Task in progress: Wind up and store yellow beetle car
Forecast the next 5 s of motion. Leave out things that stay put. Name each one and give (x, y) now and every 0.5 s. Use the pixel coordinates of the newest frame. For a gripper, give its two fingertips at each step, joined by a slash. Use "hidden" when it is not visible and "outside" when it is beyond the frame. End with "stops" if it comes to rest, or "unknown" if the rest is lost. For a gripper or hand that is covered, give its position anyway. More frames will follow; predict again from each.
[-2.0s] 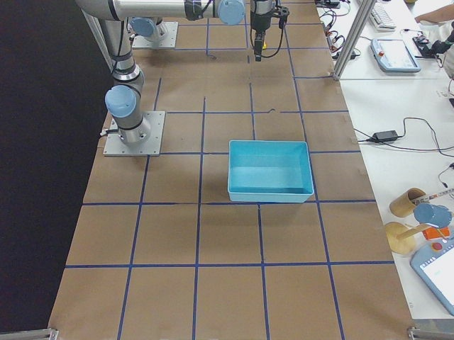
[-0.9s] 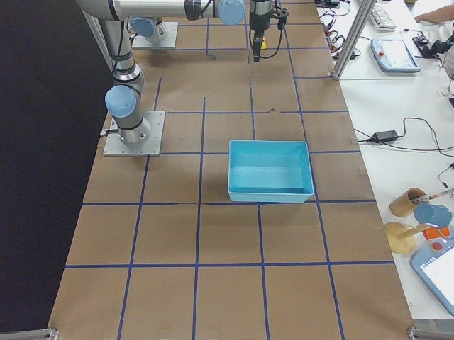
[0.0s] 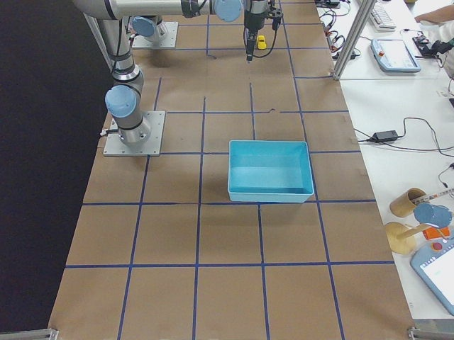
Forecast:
robot's left gripper: (265, 19)/(250, 21) (271, 30)/(256, 30) (270, 35)/(256, 35) (268, 38)/(254, 38) (265, 39)/(256, 39) stops
robot's right gripper: (252, 46)/(249, 60) (252, 46)/(250, 60) (254, 45)/(251, 59) (254, 45)/(252, 59) (255, 45)/(252, 59) (256, 44)/(253, 58) (259, 43)/(257, 57) stops

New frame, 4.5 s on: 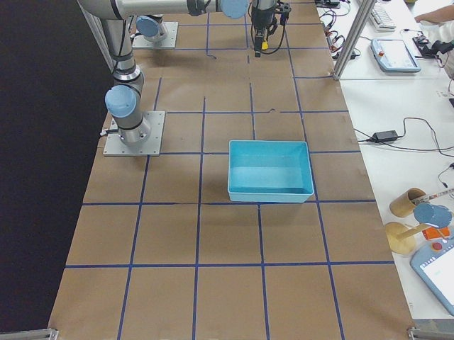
robot's left gripper: (265, 40)/(259, 40) (265, 39)/(259, 39) (265, 39)/(258, 39) (264, 38)/(258, 38) (264, 37)/(257, 37) (264, 36)/(257, 36) (264, 35)/(257, 35) (263, 33)/(257, 33) stops

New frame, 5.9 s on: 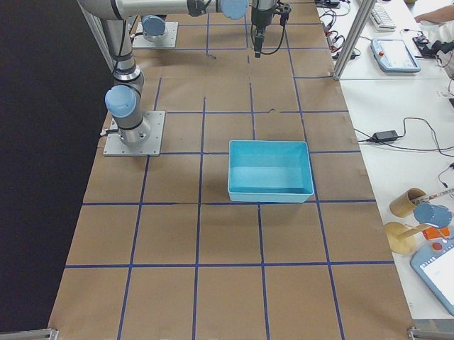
robot's left gripper: (263, 29)/(256, 28) (261, 29)/(255, 28) (262, 28)/(255, 28) (261, 26)/(255, 26) (261, 26)/(255, 25) (261, 25)/(255, 25) (261, 23)/(255, 23) (261, 23)/(255, 23) (260, 22)/(254, 22) (261, 21)/(254, 21) (266, 14)/(252, 15)

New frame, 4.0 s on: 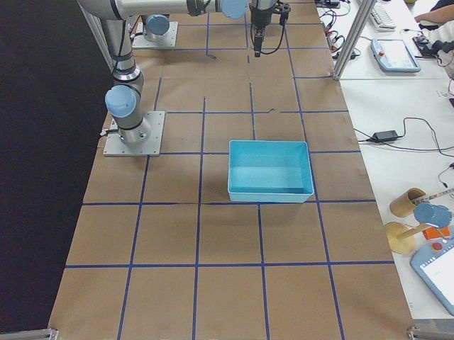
yellow beetle toy car: hidden hidden hidden (264, 61) (268, 83) (271, 101) stops
robot's left gripper: (260, 22)/(254, 22) (261, 21)/(254, 21) (266, 13)/(252, 15) (261, 5)/(249, 11) outside outside outside stops
robot's right gripper: (260, 43)/(257, 57) (260, 43)/(257, 57) (260, 43)/(257, 57) (261, 42)/(259, 56) (261, 43)/(259, 57) (255, 46)/(260, 60) (256, 54)/(271, 65) (259, 63)/(279, 67) (268, 80)/(286, 80) (266, 92)/(284, 92) (261, 95)/(277, 96)

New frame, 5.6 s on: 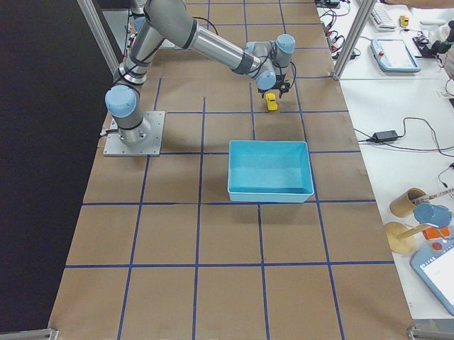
yellow beetle toy car: (271, 102) (277, 98) (282, 93) (285, 101) (285, 117) (284, 135) (276, 148) (269, 161) (264, 170) stops
robot's right gripper: (262, 96)/(278, 96) (268, 99)/(279, 98) (275, 92)/(283, 92) (284, 93)/(293, 95) (286, 109)/(294, 114) (285, 131)/(287, 139) (277, 149)/(277, 158) (270, 161)/(269, 169) (267, 157)/(268, 174) (276, 151)/(277, 170) (296, 112)/(295, 132)

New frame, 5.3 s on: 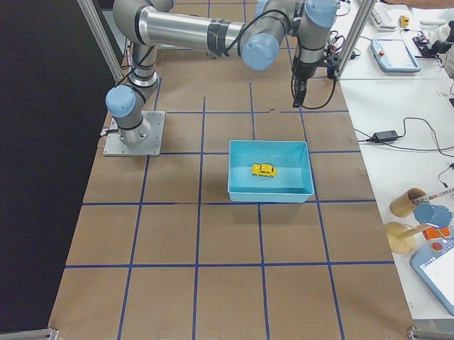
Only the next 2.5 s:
robot's right gripper: (294, 73)/(294, 91) (281, 46)/(282, 61) (264, 44)/(265, 59) (254, 42)/(255, 57) (248, 44)/(249, 59) (250, 43)/(250, 58)

